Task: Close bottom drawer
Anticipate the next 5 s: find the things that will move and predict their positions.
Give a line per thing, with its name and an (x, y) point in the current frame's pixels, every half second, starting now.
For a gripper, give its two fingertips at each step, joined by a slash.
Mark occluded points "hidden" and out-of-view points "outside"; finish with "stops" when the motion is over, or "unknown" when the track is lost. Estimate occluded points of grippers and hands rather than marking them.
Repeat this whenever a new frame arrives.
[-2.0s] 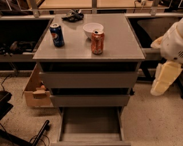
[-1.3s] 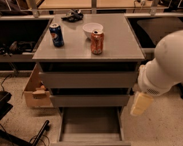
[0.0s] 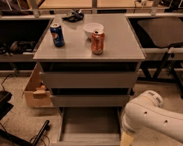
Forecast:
grey bottom drawer: (91, 129) (91, 129) (91, 129) (91, 129) (91, 129) (91, 129) (91, 129) (91, 128) (91, 127) (91, 126) (91, 124)
robot gripper with yellow fingers: (122, 145)/(126, 112) (116, 145)/(119, 119) (109, 145)/(112, 125) (105, 145)/(109, 131) (103, 145)/(108, 138) (102, 145)/(106, 140) (99, 145)/(104, 140) (97, 145)/(101, 139) (96, 145)/(100, 137) (96, 145)/(100, 136) (97, 143)/(100, 134)

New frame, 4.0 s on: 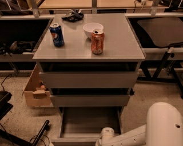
grey bottom drawer: (91, 127) (91, 126) (91, 124) (91, 121) (91, 119) (91, 116) (91, 113) (91, 112) stops
robot gripper with yellow fingers: (96, 145)/(100, 137) (96, 145)/(100, 136) (97, 143)/(100, 134) (97, 140)/(100, 132) (97, 135)/(100, 127) (98, 130)/(101, 122) (100, 123)/(102, 116) (101, 118)/(103, 112) (100, 118)/(102, 112) (99, 125)/(102, 118) (98, 133)/(101, 126)

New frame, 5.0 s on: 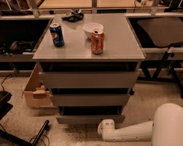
grey bottom drawer: (91, 112) (91, 112) (91, 111) (91, 110) (91, 108) stops
robot gripper with yellow fingers: (98, 133)/(101, 126) (98, 132)/(100, 126) (99, 128)/(101, 123) (99, 124)/(101, 119) (98, 121)/(100, 117) (98, 121)/(100, 117) (98, 121)/(100, 117) (98, 122)/(100, 117) (97, 124)/(100, 118) (97, 125)/(100, 118) (98, 125)/(100, 119)

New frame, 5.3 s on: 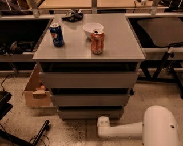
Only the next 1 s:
robot gripper with yellow fingers: (98, 126)/(101, 120) (102, 127)/(105, 120) (109, 132)/(111, 123)

